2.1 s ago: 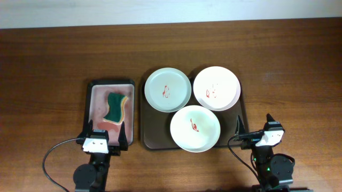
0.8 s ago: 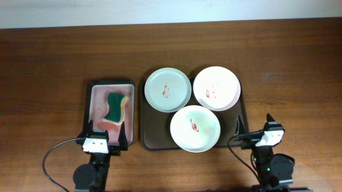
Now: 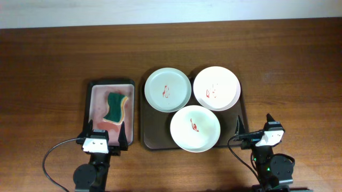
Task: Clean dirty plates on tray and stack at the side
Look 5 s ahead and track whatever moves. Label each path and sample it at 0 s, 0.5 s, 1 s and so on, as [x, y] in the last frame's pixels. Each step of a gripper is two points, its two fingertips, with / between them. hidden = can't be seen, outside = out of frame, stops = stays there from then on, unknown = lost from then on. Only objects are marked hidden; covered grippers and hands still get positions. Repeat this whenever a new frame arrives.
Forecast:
green and yellow sponge: [115, 108] [115, 108] [115, 108] [115, 108] [115, 108] [116, 110] [116, 113] [116, 112] [116, 106] [114, 101] [106, 95]
robot's left gripper: [93, 121]/[122, 123] [93, 121]/[122, 123] [97, 124]/[125, 127] [98, 107]/[126, 109] [100, 97]/[126, 98] [116, 110]/[117, 110] [110, 114]/[123, 114] [111, 111]/[122, 111] [117, 109]/[117, 109] [113, 101]/[113, 101] [105, 95]/[105, 95]
robot's right gripper: [239, 116]/[266, 115] [239, 116]/[266, 115] [236, 121]/[262, 120] [229, 120]/[254, 119] [226, 119]/[251, 118] [226, 119]/[251, 118] [225, 121]/[250, 121] [222, 123]/[244, 124] stops

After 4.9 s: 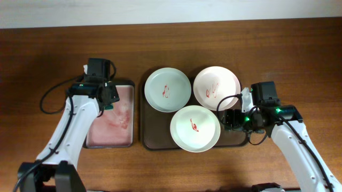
green and yellow sponge: [106, 95] hidden hidden [128, 119] [146, 108] [182, 113] [191, 122] [180, 122] [146, 114] [125, 115] [123, 117]
cream white plate: [195, 129] [195, 129] [195, 129] [195, 129] [195, 129] [194, 129] [191, 129] [189, 131] [190, 132] [201, 120] [205, 106]
robot's left gripper: [104, 96]/[104, 96] [104, 94]/[104, 94] [110, 105]/[110, 105] [127, 118]/[127, 118] [144, 107]/[144, 107] [185, 111]/[185, 111] [199, 122]/[199, 122] [182, 124]/[182, 124] [154, 111]/[154, 111] [118, 114]/[118, 114] [112, 114]/[129, 112]
robot's right gripper: [221, 122]/[243, 124] [221, 122]/[243, 124] [221, 122]/[243, 124] [221, 122]/[243, 124] [220, 123]/[237, 125] [217, 133]/[220, 134] [215, 133]/[216, 133] [213, 133]/[215, 133] [211, 134]/[215, 134] [222, 123]/[223, 123] [227, 102]/[227, 102]

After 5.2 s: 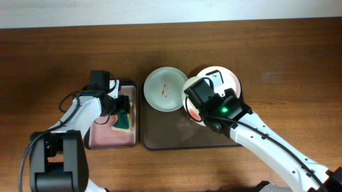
green and yellow sponge: [123, 117] [123, 116] [122, 117] [120, 119] [119, 122] stops
cream white plate: [203, 101] [207, 94] [203, 93] [196, 96] [198, 93] [228, 89] [282, 92] [273, 98] stops
pale blue plate: [167, 89] [167, 89] [167, 89] [167, 89] [167, 89] [167, 89] [167, 89] [167, 89] [167, 89] [164, 90] [161, 97]
robot's left gripper: [113, 108]/[128, 106] [121, 108]/[122, 108] [112, 106]/[126, 104] [111, 123]/[126, 121] [118, 126]/[118, 126] [112, 120]/[125, 118] stops
robot's right gripper: [224, 96]/[224, 96] [231, 92]/[231, 92] [228, 89]/[228, 89] [218, 92]/[218, 92] [219, 91]/[219, 91] [252, 87]/[252, 87] [301, 109]/[301, 109] [244, 86]/[255, 92] [183, 102]/[192, 103] [185, 101]/[188, 102] [180, 96]/[184, 97]

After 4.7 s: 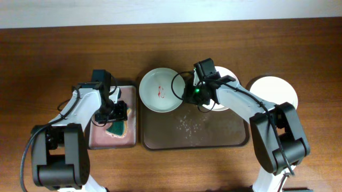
green and yellow sponge: [118, 123] [118, 123] [118, 122] [119, 122] [115, 104] hidden hidden hidden [111, 96] [131, 99] [155, 106]
pale blue plate: [162, 90] [160, 101] [167, 112] [170, 116] [171, 116] [171, 116] [171, 116] [171, 116] [170, 113] stops
robot's left gripper: [112, 120]/[126, 118] [112, 120]/[126, 118] [112, 120]/[126, 118] [117, 120]/[121, 119] [118, 100]/[118, 100] [96, 81]/[96, 81] [91, 82]/[91, 82] [91, 82]/[91, 82] [110, 92]/[110, 92] [133, 95]/[133, 95] [168, 101]/[168, 101]
robot's right gripper: [182, 97]/[186, 98] [183, 106]/[183, 106] [192, 119]/[195, 119] [193, 117]/[193, 117] [194, 118]/[194, 118] [194, 118]/[194, 118] [194, 118]/[194, 118] [194, 118]/[194, 118] [193, 113]/[193, 113] [191, 109]/[195, 110] [189, 113]/[189, 113]

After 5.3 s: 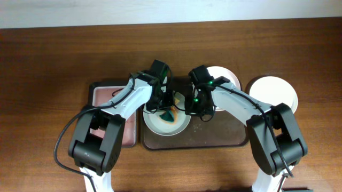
green and yellow sponge: [169, 110] [153, 100] [133, 109] [123, 113] stops
pale blue plate: [167, 113] [167, 114] [183, 104] [192, 95] [192, 89] [192, 89] [192, 89] [199, 86] [214, 79] [257, 87] [277, 96]
robot's left gripper: [168, 109]/[168, 109] [152, 96]/[152, 96] [120, 104]/[120, 104] [114, 114]/[130, 111] [120, 118]/[121, 118] [108, 108]/[128, 105] [119, 105]/[121, 105] [112, 107]/[126, 105] [114, 111]/[127, 109] stops
robot's right gripper: [189, 113]/[189, 113] [189, 114]/[193, 114] [197, 115]/[197, 115] [221, 88]/[221, 88] [218, 85]/[218, 85] [218, 85]/[218, 85] [218, 85]/[218, 85] [220, 83]/[220, 83] [227, 79]/[227, 79] [293, 96]/[293, 96] [277, 98]/[286, 106]

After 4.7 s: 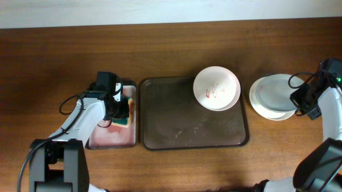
green and yellow sponge: [122, 113] [122, 113] [122, 113] [122, 113] [122, 113] [121, 109] [111, 95] hidden [100, 81] [100, 82] [103, 89]
pale blue plate: [281, 93] [274, 97] stops
pale pink plate: [216, 89] [216, 89] [205, 97] [194, 105] [185, 111] stops
robot's left gripper: [115, 113]/[126, 111] [115, 113]/[126, 111] [115, 113]/[126, 111] [115, 113]/[126, 111] [116, 113]/[125, 112] [122, 111]/[122, 111] [108, 96]/[108, 96] [99, 86]/[99, 86] [98, 82]/[98, 82] [98, 83]/[98, 83] [105, 95]/[105, 95]
robot's right gripper: [300, 108]/[300, 108] [253, 95]/[263, 101] [231, 107]/[232, 107] [205, 106]/[212, 108] [207, 116]/[207, 116] stops

